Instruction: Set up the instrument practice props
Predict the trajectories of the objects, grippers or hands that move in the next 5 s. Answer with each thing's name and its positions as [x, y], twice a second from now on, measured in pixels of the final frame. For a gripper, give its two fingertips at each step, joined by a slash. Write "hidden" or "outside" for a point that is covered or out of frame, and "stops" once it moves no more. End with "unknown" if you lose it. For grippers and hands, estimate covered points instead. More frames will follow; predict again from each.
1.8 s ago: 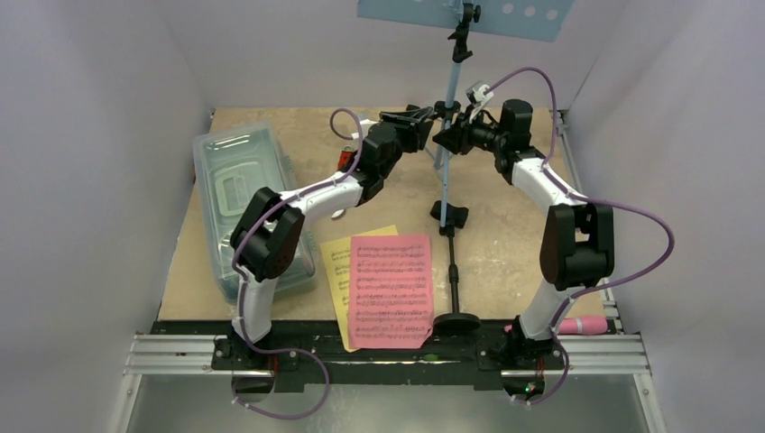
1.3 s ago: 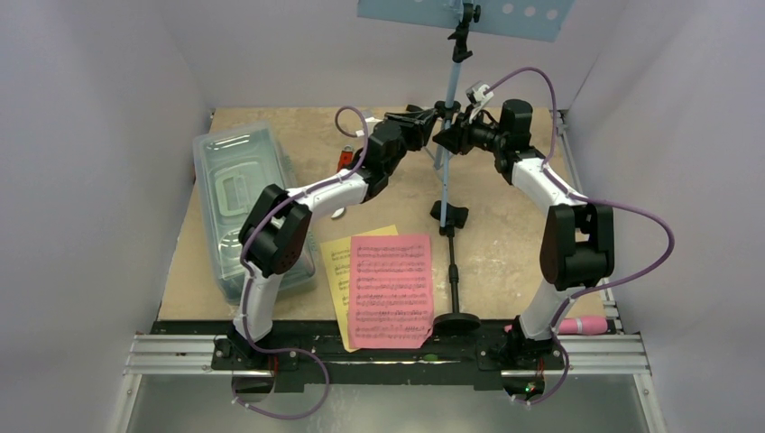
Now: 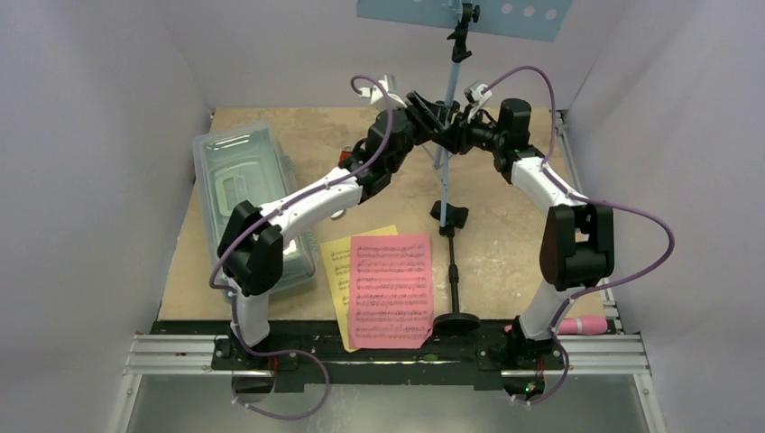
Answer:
robot's left gripper: [432, 113]/[446, 105] [435, 122]/[440, 110] [437, 116]/[438, 112] [437, 115]/[438, 113] [438, 120]/[440, 121] [434, 138]/[444, 146] [398, 107]/[421, 104] [423, 121]/[431, 109] [430, 117]/[434, 112] [437, 116]/[439, 113] [440, 113]/[441, 113]

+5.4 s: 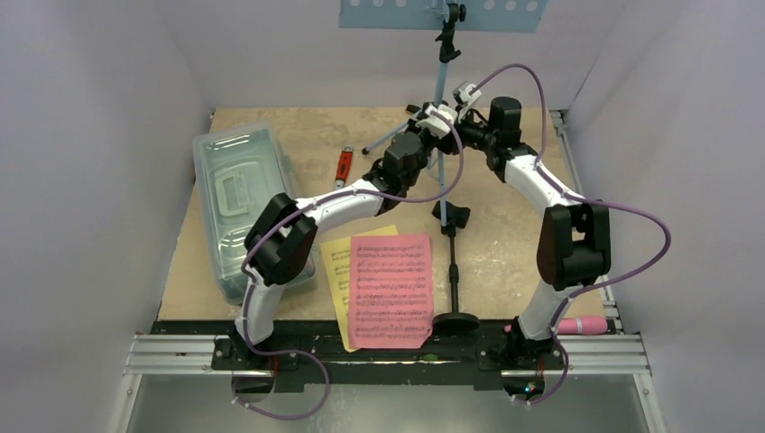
robot's left gripper: [429, 116]/[430, 117] [411, 115]/[435, 133] [404, 123]/[428, 122] [424, 139]/[427, 121] [428, 120]/[427, 109] [426, 117]/[426, 111] [430, 117]/[429, 108] [434, 119]/[434, 111] [433, 117]/[432, 110] [427, 119]/[433, 115] [425, 116]/[434, 119]

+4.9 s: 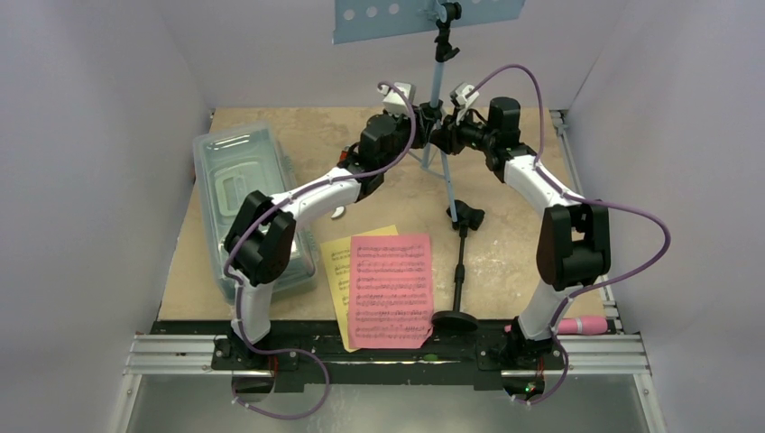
black microphone stand: [459, 273] [460, 273] [460, 273] [460, 273] [460, 273] [460, 273] [460, 273] [473, 272] [492, 269] [497, 228] [497, 215]
robot's left gripper: [425, 116]/[434, 119] [399, 122]/[429, 134] [338, 129]/[374, 136] [333, 142]/[367, 150] [322, 140]/[355, 145] [316, 141]/[344, 143] [317, 142]/[344, 143] [320, 143]/[345, 144] [324, 145]/[348, 146] [327, 147]/[351, 148] [330, 148]/[353, 149]
robot's right gripper: [427, 138]/[431, 134] [427, 134]/[431, 131] [438, 146]/[456, 140] [439, 110]/[463, 114] [409, 88]/[442, 104] [415, 98]/[443, 109] [421, 96]/[444, 103] [422, 97]/[443, 96] [418, 117]/[436, 109] [415, 127]/[444, 114] [418, 122]/[452, 129]

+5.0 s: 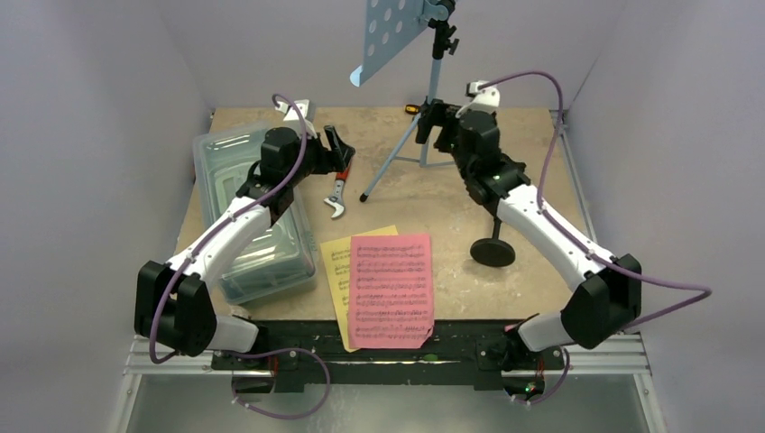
light blue music stand: [422, 81] [422, 81] [428, 83] [441, 87] [415, 93] [410, 97] [441, 85] [477, 74] stops
robot's left gripper: [330, 148]/[353, 149] [324, 144]/[348, 144] [323, 143]/[347, 143] [322, 143]/[346, 143] [323, 144]/[347, 144] [345, 124]/[364, 127] [387, 102]/[405, 110] [369, 120]/[392, 130] [350, 129]/[374, 136] [342, 127]/[366, 133] [339, 126]/[362, 130]
robot's right gripper: [421, 120]/[455, 126] [398, 137]/[418, 151] [403, 145]/[407, 147] [417, 145]/[420, 146] [412, 156]/[414, 155] [418, 157]/[419, 155] [429, 153]/[431, 152] [443, 159]/[454, 158] [435, 160]/[460, 164] [449, 163]/[466, 167] [451, 158]/[454, 158]

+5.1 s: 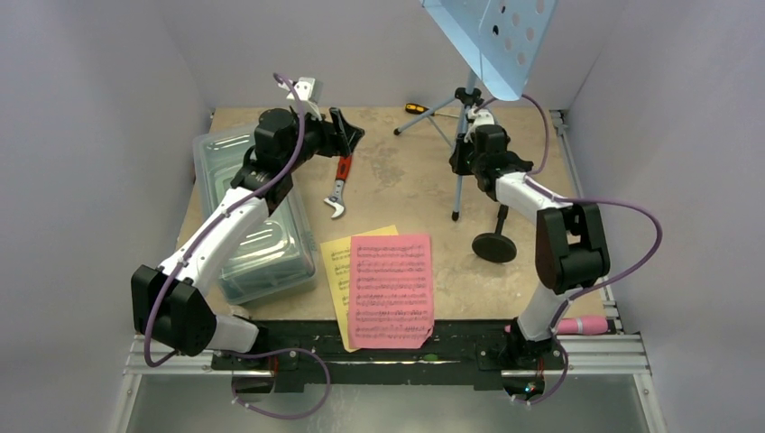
light blue music stand: [479, 73] [483, 86] [485, 96] [489, 97] stops
pink sheet music: [391, 292] [391, 292] [391, 292] [391, 292] [391, 292] [391, 292] [391, 292] [390, 292] [384, 295] [380, 294] [389, 272]
robot's left gripper: [340, 125]/[362, 129] [356, 132]/[375, 138] [394, 162]/[409, 172] [388, 155]/[405, 165] [378, 149]/[396, 159] stops
robot's right gripper: [451, 160]/[454, 160] [448, 191]/[450, 189] [448, 209]/[450, 208] [458, 210]/[476, 208] [462, 206]/[491, 208] [434, 252]/[456, 252] [414, 266]/[439, 268] [408, 255]/[432, 258] [404, 261]/[414, 262] [406, 264]/[406, 264] [407, 243]/[407, 243]

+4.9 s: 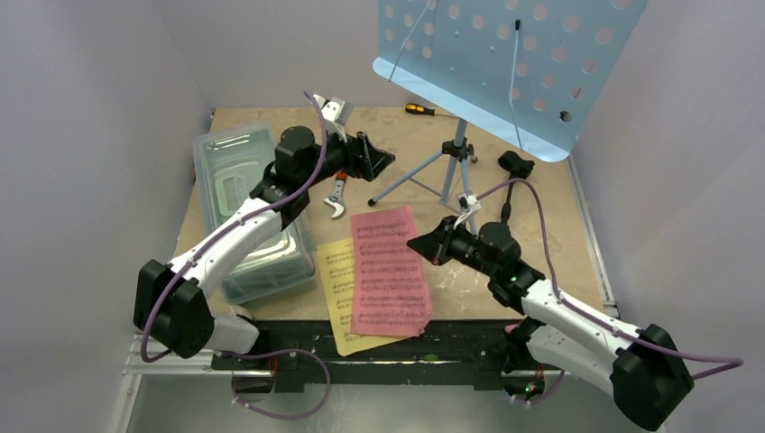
pink sheet music: [388, 273] [395, 265] [401, 257] [408, 254] [408, 256] [409, 259] [427, 209] [460, 119] [481, 65] [488, 50] [500, 42]
robot's left gripper: [374, 144]/[393, 155] [388, 153]/[400, 176] [405, 188]/[397, 222] [409, 207]/[406, 218] [407, 210]/[407, 210] [405, 209]/[405, 209] [393, 184]/[393, 213] [308, 122]/[338, 138] [350, 96]/[381, 105] [378, 47]/[406, 55] [401, 30]/[418, 39]
robot's right gripper: [408, 243]/[408, 243] [408, 237]/[408, 237] [418, 245]/[418, 245] [426, 235]/[426, 235] [424, 237]/[424, 236] [416, 256]/[417, 254] [445, 217]/[445, 217] [483, 124]/[483, 124] [505, 59]/[505, 59] [499, 51]/[499, 51] [519, 39]/[519, 39]

